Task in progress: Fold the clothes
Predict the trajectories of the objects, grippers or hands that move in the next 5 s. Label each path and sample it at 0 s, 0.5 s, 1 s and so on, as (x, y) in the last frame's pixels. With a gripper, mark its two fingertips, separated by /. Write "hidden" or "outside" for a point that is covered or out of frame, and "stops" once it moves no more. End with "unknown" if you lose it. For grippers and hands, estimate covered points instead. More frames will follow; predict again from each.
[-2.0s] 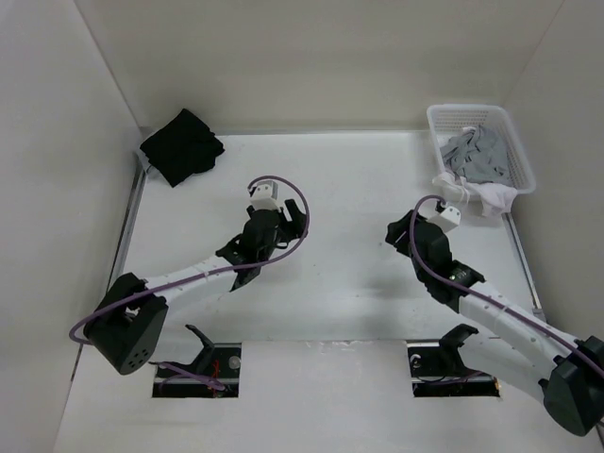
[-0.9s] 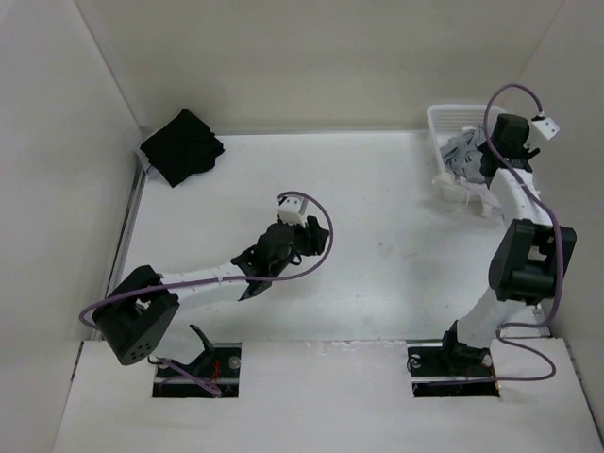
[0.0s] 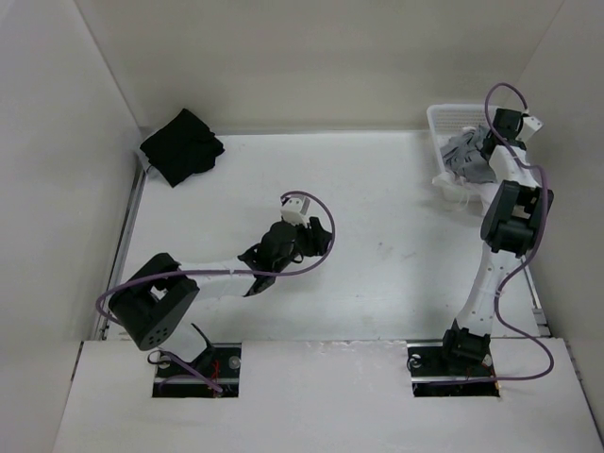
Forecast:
grey tank top: (475, 157) (477, 156) (452, 113) (358, 215) (336, 266) (333, 267) (333, 267) (334, 266) (344, 249) (347, 243) (345, 222)
robot's left gripper: (317, 231)/(331, 234) (317, 231)/(332, 234) (309, 224)/(324, 226) (259, 200)/(273, 196) (240, 216)/(255, 210) (274, 239)/(288, 234) (266, 238)/(283, 230) (286, 232)/(289, 231) (290, 199)/(293, 197) (285, 233)/(296, 229) (294, 230)/(303, 227)
robot's right gripper: (496, 159)/(496, 160) (508, 139)/(508, 139) (483, 49)/(483, 49) (407, 88)/(407, 88) (299, 211)/(299, 211) (348, 206)/(349, 206) (378, 249)/(387, 254) (377, 247)/(377, 247) (363, 181)/(363, 181) (370, 193)/(370, 193) (369, 200)/(369, 200)

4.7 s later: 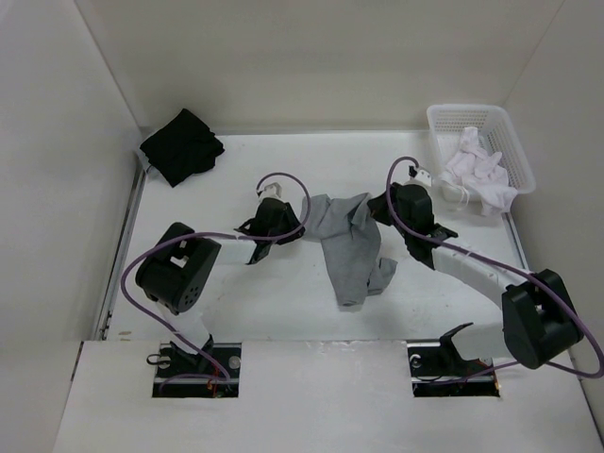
grey tank top: (347, 243) (344, 208) (334, 172) (318, 188) (311, 226) (308, 244) (308, 244) (309, 240) (311, 234) stops
robot's left gripper: (295, 230)/(303, 228) (298, 229)/(301, 228) (262, 131)/(264, 130) (235, 236)/(241, 231) (241, 258)/(253, 250) (229, 261)/(244, 252) (234, 271)/(236, 269) (240, 247)/(242, 246) (257, 208)/(266, 203) (226, 242)/(234, 234) (232, 235)/(239, 228)
robot's right gripper: (369, 201)/(369, 201) (368, 198)/(368, 198) (376, 96)/(376, 96) (372, 253)/(375, 255) (367, 257)/(378, 262) (355, 248)/(364, 251) (356, 250)/(356, 250) (357, 251)/(357, 251) (355, 248)/(355, 248) (352, 246)/(353, 246) (338, 302)/(351, 301)

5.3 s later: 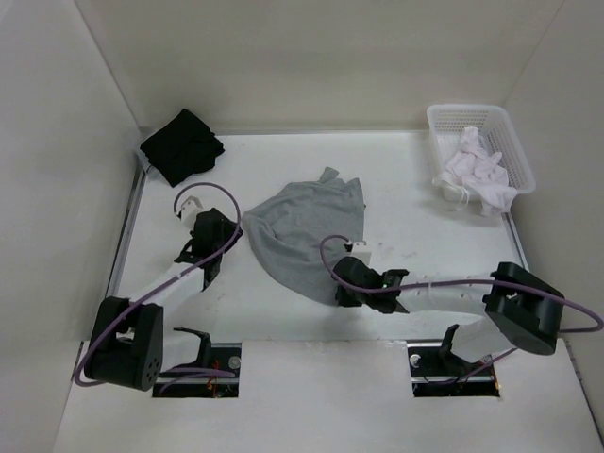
grey tank top: (311, 234) (327, 236) (330, 236) (330, 236) (330, 236) (330, 236) (326, 225) (319, 210) (318, 230) (296, 95) (311, 135)
robot's left gripper: (228, 233)/(237, 225) (260, 203)/(279, 197) (251, 249)/(258, 246) (256, 261)/(269, 257) (265, 252)/(273, 250) (268, 252)/(271, 252) (256, 225)/(258, 225) (188, 175)/(190, 174) (241, 146)/(243, 145) (169, 36)/(172, 34) (215, 135)/(218, 134)
robot's right gripper: (338, 296)/(338, 296) (393, 274)/(393, 274) (387, 271)/(387, 271) (383, 267)/(383, 267) (379, 265)/(379, 265) (379, 265)/(379, 265) (382, 258)/(382, 258) (450, 210)/(450, 210) (381, 137)/(381, 137) (411, 7)/(411, 7) (384, 159)/(384, 159)

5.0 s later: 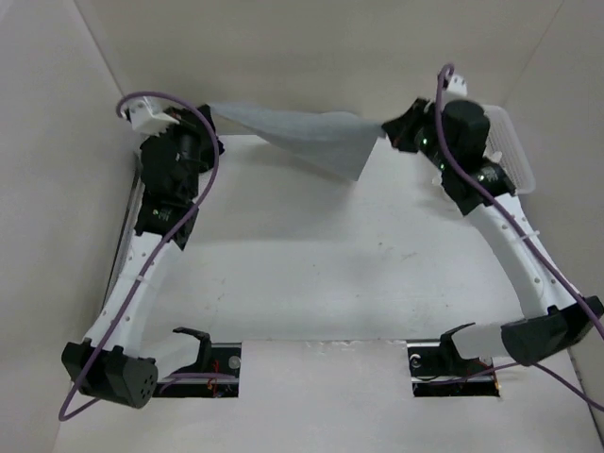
grey tank top: (311, 136) (311, 155) (313, 205) (296, 151) (297, 115) (295, 204) (295, 204) (296, 195) (296, 185) stops
robot's left gripper: (204, 105)/(206, 104) (197, 102)/(200, 101) (199, 76)/(202, 75) (188, 52)/(191, 50) (206, 104)/(209, 103) (216, 228)/(218, 227) (213, 236)/(215, 235) (217, 163)/(219, 161) (223, 150)/(233, 141) (228, 217)/(238, 209) (229, 230)/(238, 220)
robot's right gripper: (385, 122)/(385, 122) (446, 119)/(446, 119) (408, 91)/(408, 91) (379, 35)/(379, 35) (386, 120)/(386, 120) (366, 272)/(366, 272) (367, 266)/(367, 266) (358, 163)/(358, 163) (355, 141)/(362, 147) (359, 214)/(363, 217) (358, 220)/(367, 226)

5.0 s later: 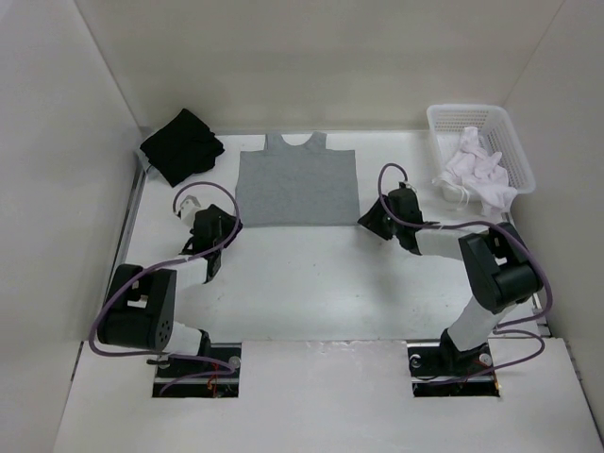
grey tank top: (296, 184) (296, 184) (296, 184) (296, 185) (296, 193) (297, 209) (298, 220) stops
robot's left gripper: (228, 230)/(238, 219) (233, 225)/(238, 219) (233, 222)/(236, 218) (234, 222)/(235, 220) (234, 238)/(236, 236) (220, 244)/(232, 232) (240, 178)/(247, 172) (237, 170)/(247, 164) (241, 174)/(249, 170) stops
robot's right gripper: (359, 220)/(368, 226) (355, 217)/(360, 220) (354, 215)/(360, 220) (354, 218)/(361, 224) (362, 238)/(362, 238) (359, 262)/(367, 266) (366, 186)/(370, 188) (363, 193)/(371, 197) (361, 190)/(368, 194) stops

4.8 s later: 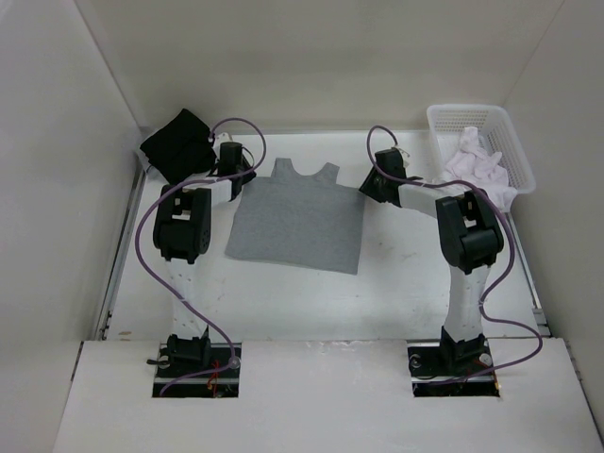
grey tank top: (298, 220) (298, 220) (299, 212) (301, 199) (303, 195) stops
robot's left gripper: (245, 175)/(251, 172) (247, 176)/(248, 175) (243, 182)/(244, 181) (241, 140)/(243, 139) (245, 157)/(251, 153) (239, 217)/(249, 210) (234, 230)/(243, 222) (226, 238)/(235, 230) (229, 235)/(236, 229) (235, 232)/(238, 229) (233, 237)/(237, 233)
robot's right gripper: (361, 189)/(367, 193) (364, 193)/(364, 193) (368, 190)/(368, 190) (370, 156)/(370, 156) (370, 162)/(379, 169) (362, 221)/(370, 226) (362, 230)/(371, 235) (359, 233)/(365, 238) stops

